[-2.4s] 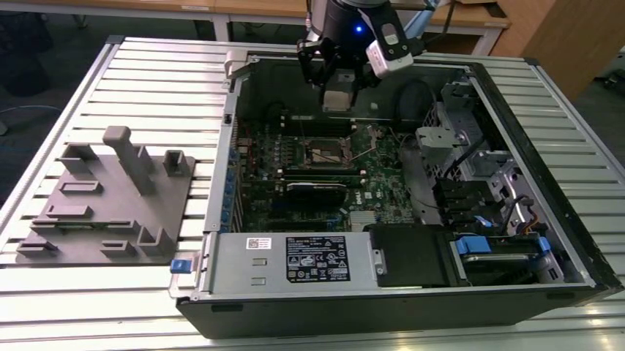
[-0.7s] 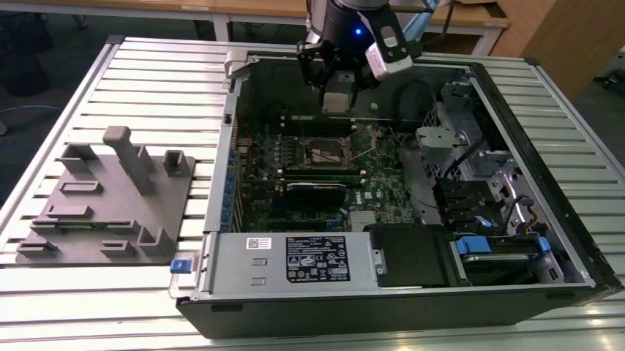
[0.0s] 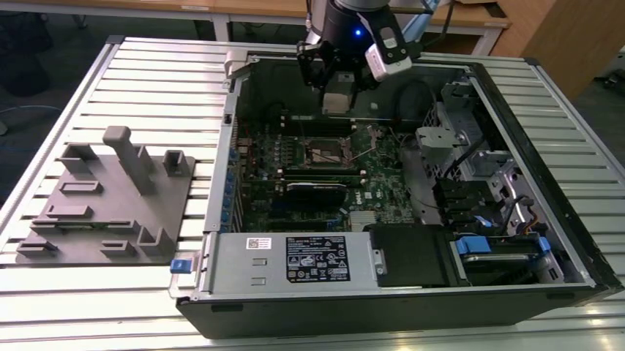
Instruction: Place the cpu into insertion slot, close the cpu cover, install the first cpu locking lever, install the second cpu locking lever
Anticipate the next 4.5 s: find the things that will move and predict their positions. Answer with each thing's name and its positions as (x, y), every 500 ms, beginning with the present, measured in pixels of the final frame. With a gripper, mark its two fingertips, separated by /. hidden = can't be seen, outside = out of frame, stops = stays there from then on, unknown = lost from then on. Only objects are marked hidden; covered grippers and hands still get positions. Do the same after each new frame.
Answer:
silver square CPU: (335, 103) (334, 104) (333, 106) (332, 111) (330, 115) stops
gripper: (348, 106)/(322, 105) (347, 107)/(320, 105) (346, 109)/(319, 107) (344, 112)/(318, 110) (343, 117)/(317, 116) (343, 120)/(317, 119) stops

